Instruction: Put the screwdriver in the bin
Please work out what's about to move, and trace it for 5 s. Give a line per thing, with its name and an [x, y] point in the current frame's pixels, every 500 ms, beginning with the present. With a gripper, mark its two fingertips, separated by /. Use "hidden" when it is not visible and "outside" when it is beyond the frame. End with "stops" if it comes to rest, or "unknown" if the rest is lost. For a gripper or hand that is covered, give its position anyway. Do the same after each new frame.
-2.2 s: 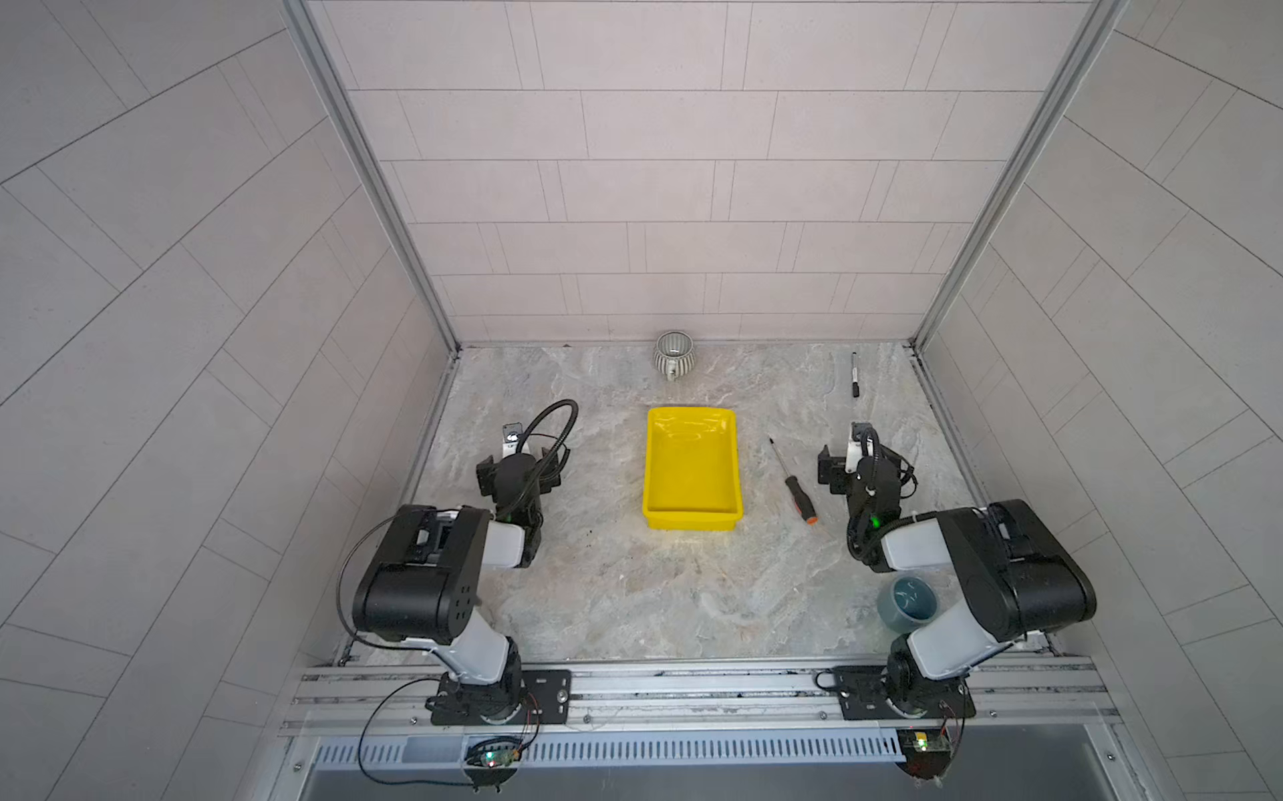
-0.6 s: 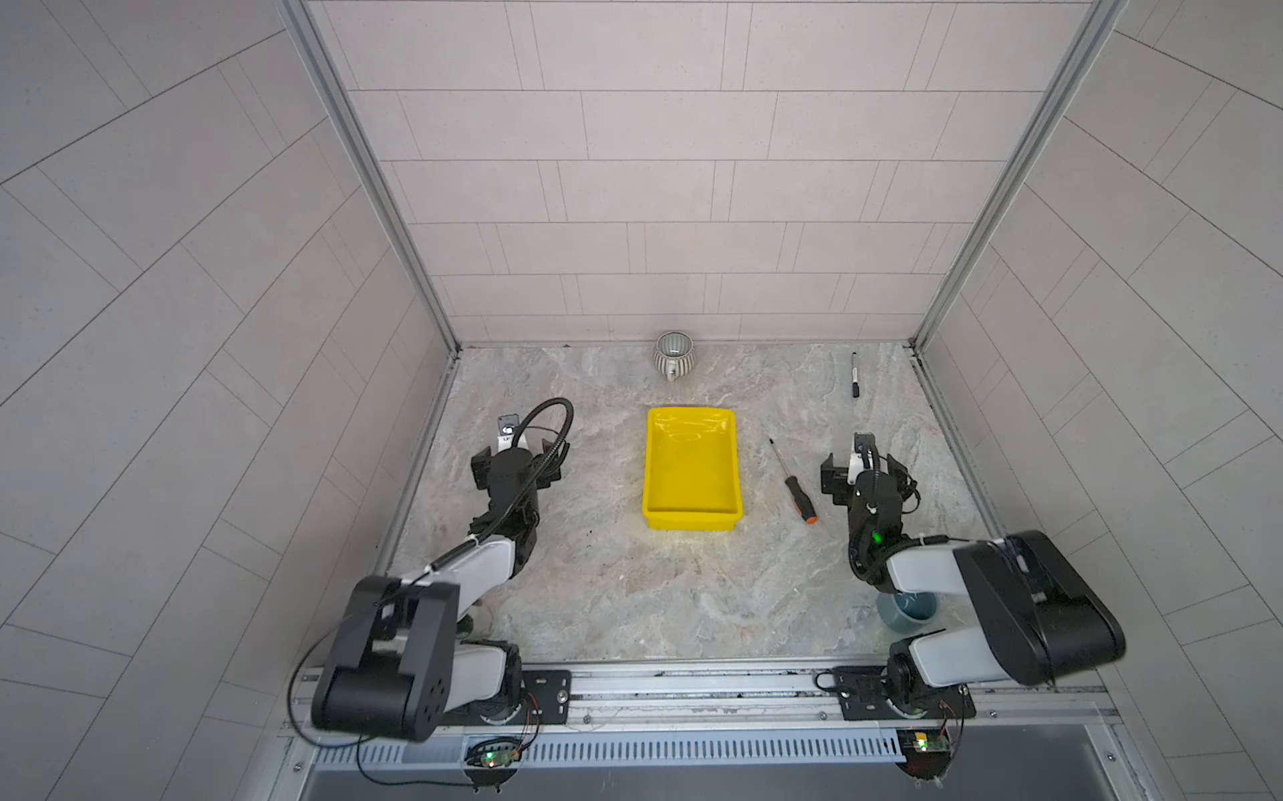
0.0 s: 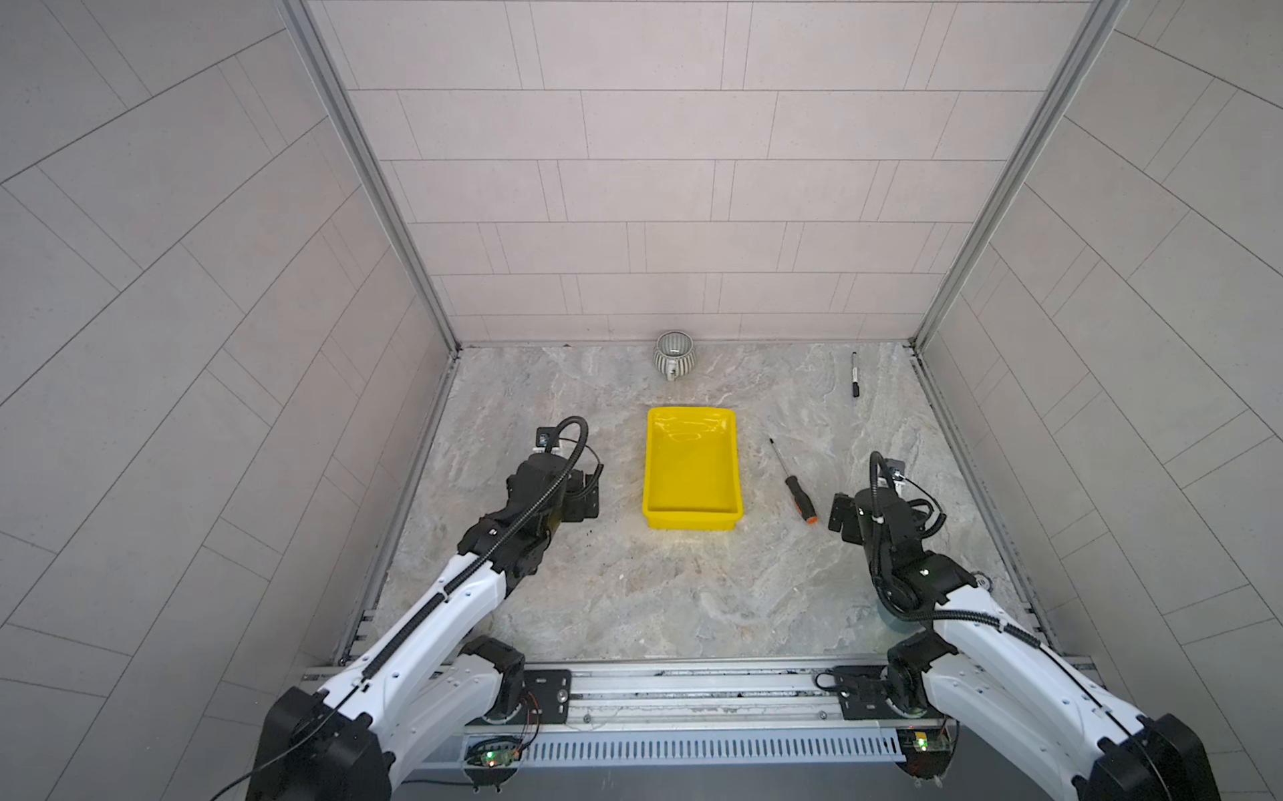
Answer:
black and orange screwdriver: [794, 485] [794, 485] [794, 485] [794, 484] [794, 483] [794, 483] [750, 463] hidden hidden hidden hidden
left gripper: [537, 469]/[599, 469] [521, 474]/[580, 474] [511, 479]/[567, 479] stops
right gripper: [840, 497]/[904, 503] [832, 478]/[892, 485] [807, 483]/[854, 482] [794, 496]/[829, 489] [794, 499]/[820, 492] [794, 502]/[812, 496] [746, 492]/[762, 489] [702, 487]/[718, 484] [674, 489]/[690, 483] stops

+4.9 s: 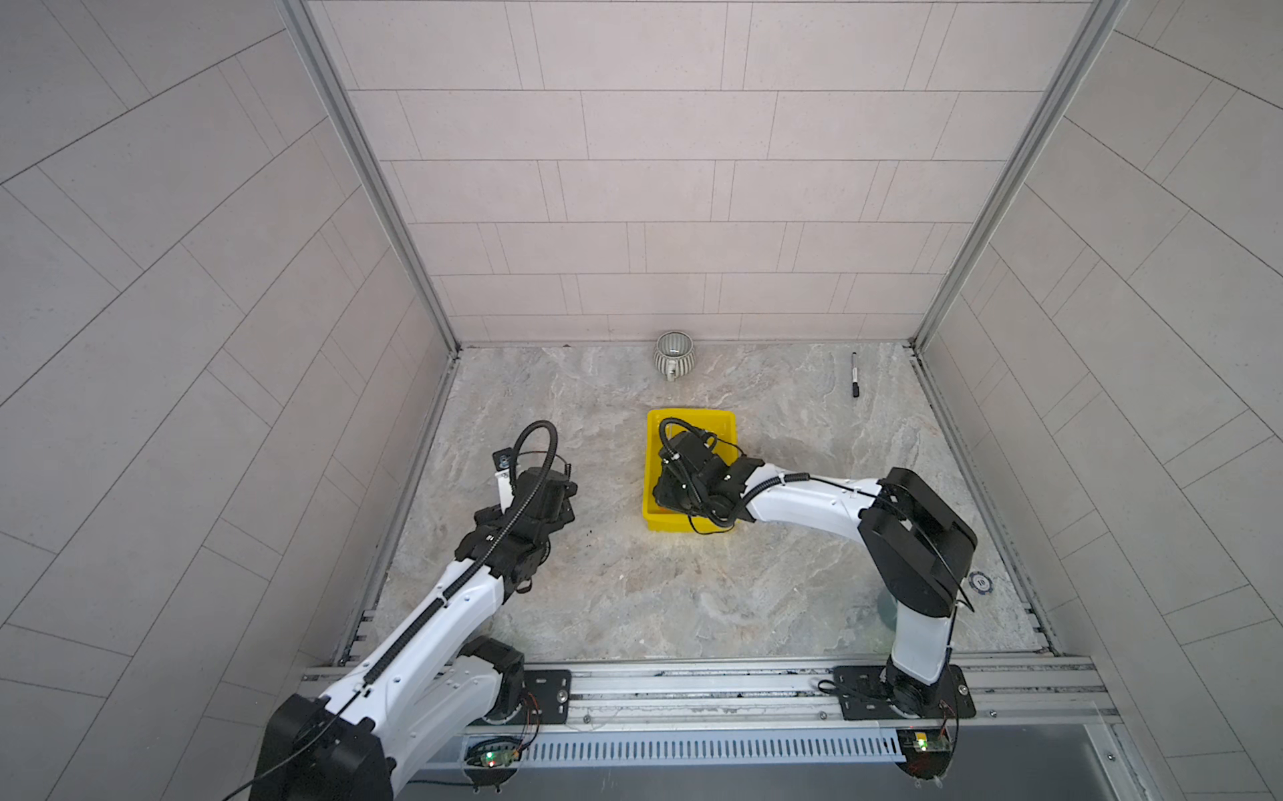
right gripper: [674, 493]/[690, 485] [668, 493]/[708, 478] [735, 489]/[786, 482] [816, 469]/[878, 473] [837, 449]/[904, 458] stops

